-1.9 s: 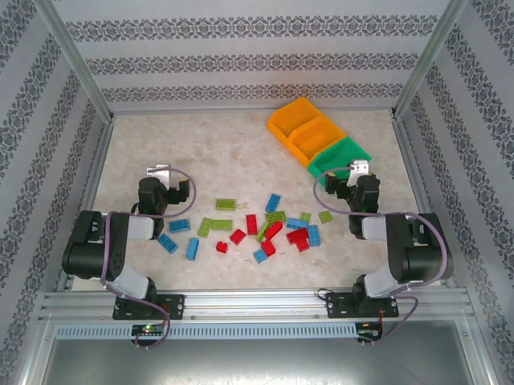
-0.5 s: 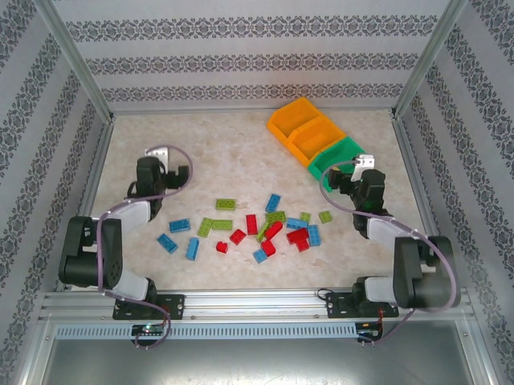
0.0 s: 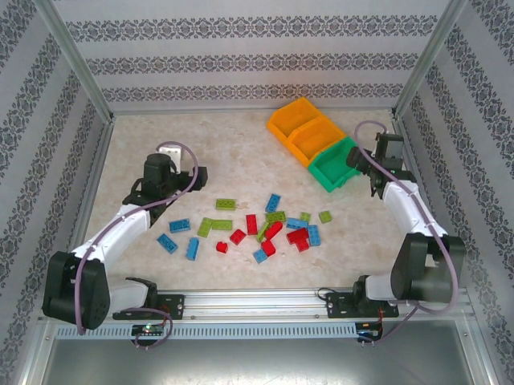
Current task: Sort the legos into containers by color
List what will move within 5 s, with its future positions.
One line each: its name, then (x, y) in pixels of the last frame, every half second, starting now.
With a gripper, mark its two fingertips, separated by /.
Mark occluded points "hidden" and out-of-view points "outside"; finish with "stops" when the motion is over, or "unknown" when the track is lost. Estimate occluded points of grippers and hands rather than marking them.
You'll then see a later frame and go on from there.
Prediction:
orange end bin: (294, 120) (294, 120) (294, 120) (274, 136) (240, 153) (223, 162) stops
orange middle bin: (316, 140) (316, 140) (316, 141) (303, 150) (274, 159) (258, 163) stops
green bin: (339, 164) (339, 164) (339, 164) (332, 166) (309, 165) (294, 164) stops
long blue lego brick: (273, 203) (273, 203) (273, 203) (273, 203) (273, 203) (273, 203) (273, 203) (273, 203) (273, 203) (274, 203) (281, 185)
robot's left gripper: (174, 168)/(202, 170) (194, 177)/(221, 182) (198, 178)/(225, 184) (197, 178)/(224, 184) (195, 177)/(223, 183) (187, 182)/(215, 186) (185, 183)/(213, 187) (185, 187)/(213, 190) (184, 188)/(212, 192) (182, 190)/(211, 193) (177, 190)/(206, 192)
robot's right gripper: (355, 156)/(379, 165) (352, 170)/(373, 179) (350, 169)/(365, 178) (348, 170)/(351, 172) (324, 167)/(326, 167) (306, 161)/(309, 161) (303, 165)/(321, 165) (284, 191)/(302, 191) (266, 203)/(284, 205) (271, 200)/(279, 201) (273, 186)/(280, 186)

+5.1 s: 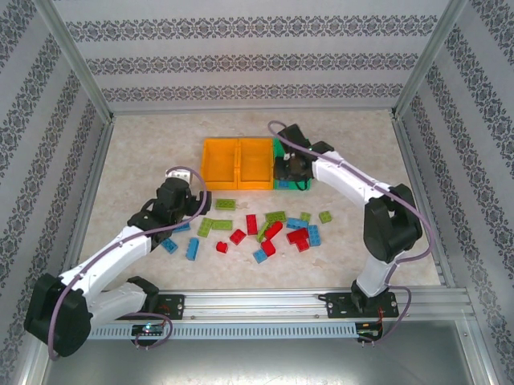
long blue lego brick: (284, 179) (292, 169) (294, 169) (293, 170) (294, 172) (295, 171) (296, 173) (292, 164) stops
robot's left gripper: (175, 191)/(205, 194) (173, 211)/(203, 213) (169, 223)/(199, 221) (173, 229)/(201, 227) (181, 243)/(203, 242) (186, 244)/(205, 243) (191, 245)/(204, 244) (192, 244)/(204, 244) (192, 245)/(203, 244) (194, 244)/(200, 244) (214, 200)/(221, 200)
robot's right gripper: (280, 175)/(287, 175) (293, 161)/(299, 162) (291, 164)/(299, 165) (286, 164)/(302, 165) (287, 165)/(304, 166) (287, 165)/(305, 166) (288, 167)/(307, 167) (287, 163)/(298, 163) (293, 162)/(296, 163) (314, 170)/(314, 170) (324, 186)/(325, 186)

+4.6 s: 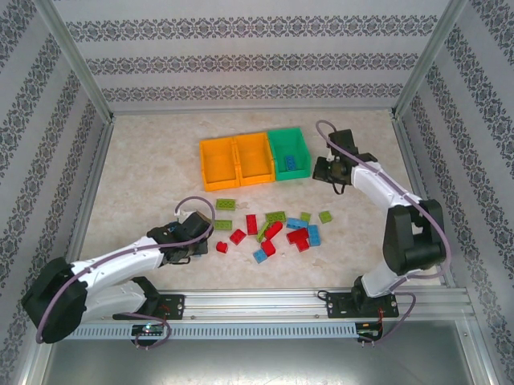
long blue lego brick: (197, 247) hidden hidden hidden hidden (287, 162) hidden (285, 161) stops
long blue lego brick: (314, 235) (314, 235) (314, 235) (314, 235) (314, 236) (314, 236) hidden hidden (292, 163) hidden hidden
robot's left gripper: (193, 242)/(200, 241) (227, 189)/(234, 190) (289, 151)/(295, 152) (285, 148)/(291, 148) (284, 150)/(295, 151) (279, 155)/(298, 157) (270, 155)/(294, 159) (263, 163)/(289, 167) (247, 170)/(273, 176) (216, 188)/(243, 193) (212, 204)/(240, 206)
robot's right gripper: (320, 174)/(320, 174) (325, 189)/(325, 189) (327, 199)/(327, 199) (312, 223)/(320, 225) (311, 232)/(324, 235) (308, 236)/(321, 238) (310, 240)/(322, 242) (315, 236)/(319, 237) (303, 189)/(308, 190) (283, 150)/(288, 151) (280, 151)/(284, 153)

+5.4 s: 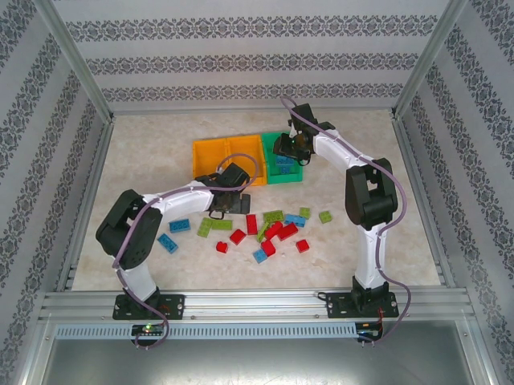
robot's left gripper: (215, 205)/(242, 206) (215, 204)/(241, 206) (219, 204)/(235, 205) (218, 187)/(235, 187) (201, 165)/(218, 164) (202, 167)/(221, 167) (202, 168)/(223, 167) (200, 169)/(222, 167) (198, 171)/(221, 170) stops
robot's right gripper: (277, 152)/(287, 155) (276, 152)/(288, 156) (279, 149)/(292, 153) (296, 161)/(310, 164) (307, 184)/(322, 188) (317, 211)/(334, 215) (318, 217)/(335, 223) (317, 219)/(334, 226) (317, 215)/(333, 221) (316, 216)/(328, 220) (315, 214)/(330, 217)

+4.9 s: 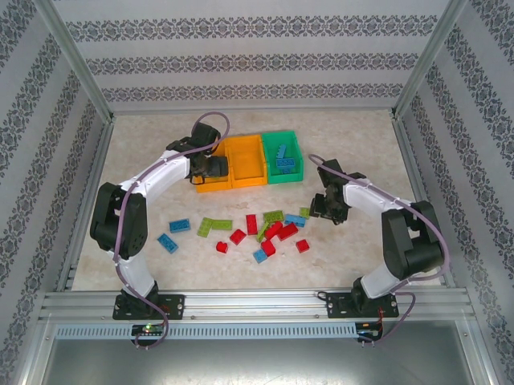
robot's left gripper: (197, 172)/(221, 170) (190, 174)/(218, 172) (171, 188)/(201, 185) (168, 206)/(197, 204) (171, 216)/(200, 214) (166, 229)/(195, 224) (168, 230)/(193, 225) (173, 227)/(191, 224) (179, 221)/(196, 218) (243, 191)/(259, 192) (281, 157)/(295, 159)
robot's right gripper: (316, 215)/(331, 219) (318, 215)/(327, 216) (273, 169)/(281, 169) (221, 160)/(228, 161) (214, 161)/(222, 163) (212, 160)/(223, 163) (213, 161)/(225, 164) (231, 153)/(245, 156) (283, 162)/(296, 168) (312, 176)/(325, 184) (313, 197)/(328, 203)

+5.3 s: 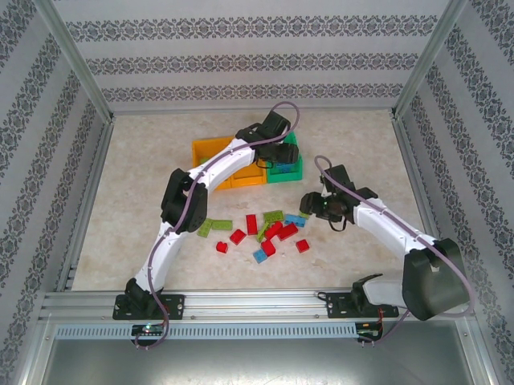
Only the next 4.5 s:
small red lego brick: (302, 245) (302, 245) (302, 245) hidden hidden hidden hidden (241, 169) stops
robot's left gripper: (276, 156)/(291, 157) (272, 153)/(297, 155) (275, 154)/(300, 154) (276, 152)/(301, 151) (246, 150)/(274, 150) (181, 179)/(209, 173) (162, 221)/(191, 212) (161, 249)/(188, 236) (165, 253)/(189, 241) (169, 252)/(185, 244)
robot's right gripper: (305, 208)/(320, 212) (297, 237)/(314, 238) (295, 248)/(311, 246) (297, 243)/(305, 242) (275, 202)/(283, 202) (249, 168)/(255, 170) (240, 161)/(247, 163) (238, 162)/(250, 165) (235, 160)/(249, 164) (243, 153)/(257, 156)

